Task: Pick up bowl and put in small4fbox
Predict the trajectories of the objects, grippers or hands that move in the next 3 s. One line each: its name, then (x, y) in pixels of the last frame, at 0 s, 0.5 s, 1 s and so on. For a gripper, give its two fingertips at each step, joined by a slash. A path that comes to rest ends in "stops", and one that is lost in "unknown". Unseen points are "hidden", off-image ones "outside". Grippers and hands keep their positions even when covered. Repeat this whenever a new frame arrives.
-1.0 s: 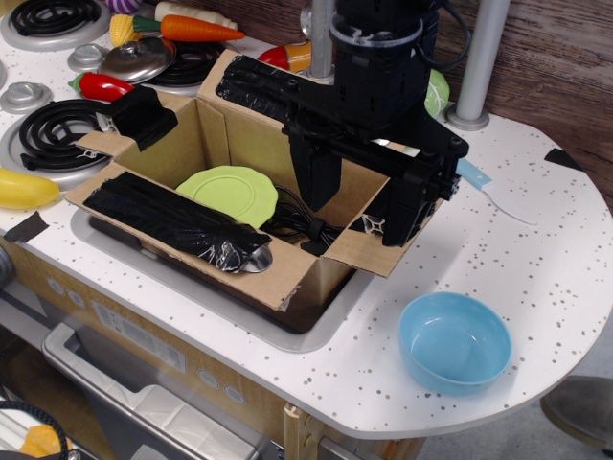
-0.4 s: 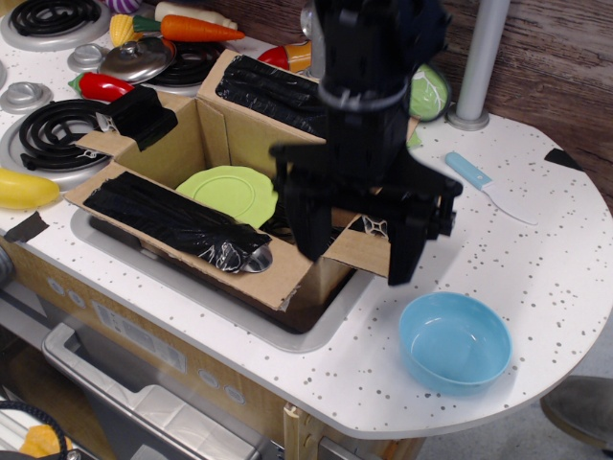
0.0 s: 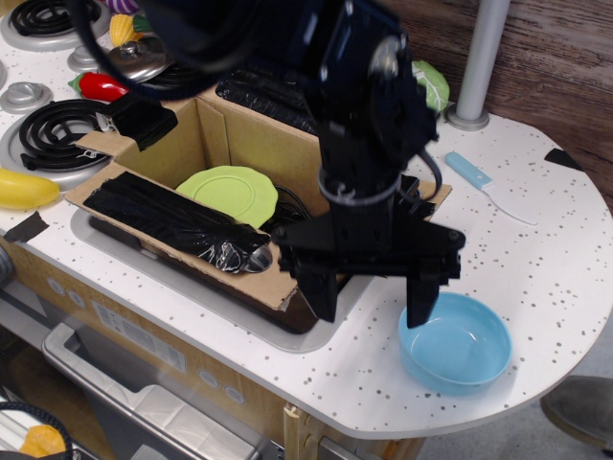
light blue bowl: (455, 343) (455, 343) (455, 343) (471, 364) (439, 299) (336, 180) (296, 145)
black robot gripper: (328, 321)/(416, 327) (358, 346)/(442, 344) (365, 370)/(440, 369) (401, 382)/(432, 379) (365, 298)/(393, 295) (277, 158)/(296, 165) (258, 103)/(280, 111)

